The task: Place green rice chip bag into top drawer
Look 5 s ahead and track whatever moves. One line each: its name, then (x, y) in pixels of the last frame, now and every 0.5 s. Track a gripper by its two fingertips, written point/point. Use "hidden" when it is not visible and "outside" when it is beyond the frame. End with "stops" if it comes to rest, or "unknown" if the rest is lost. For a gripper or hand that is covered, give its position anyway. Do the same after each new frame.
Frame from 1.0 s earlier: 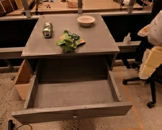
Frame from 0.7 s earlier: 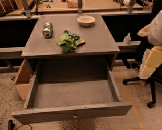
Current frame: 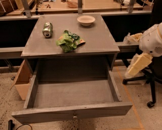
green rice chip bag: (70, 41) (70, 41) (70, 41) (70, 41) (70, 41) (70, 41) (68, 41) (67, 41) (66, 41) (69, 45) (73, 53)
robot gripper: (127, 76)/(128, 39) (110, 68)/(116, 33) (94, 59)/(104, 26) (80, 53)/(94, 23) (71, 51)/(88, 23) (62, 50)/(81, 25) (59, 48)/(75, 29) (59, 45)/(69, 33) (59, 42)/(65, 34) (66, 46)/(70, 37) (72, 54)/(75, 45)

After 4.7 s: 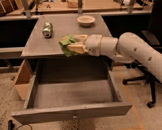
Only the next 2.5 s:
green rice chip bag: (70, 46) (74, 57) (73, 71) (71, 79) (70, 84) (70, 87)
robot gripper: (68, 47)/(72, 38) (74, 58)/(77, 48) (75, 72)/(77, 60) (72, 80)/(73, 69) (69, 84)/(71, 73) (66, 87)/(69, 74)

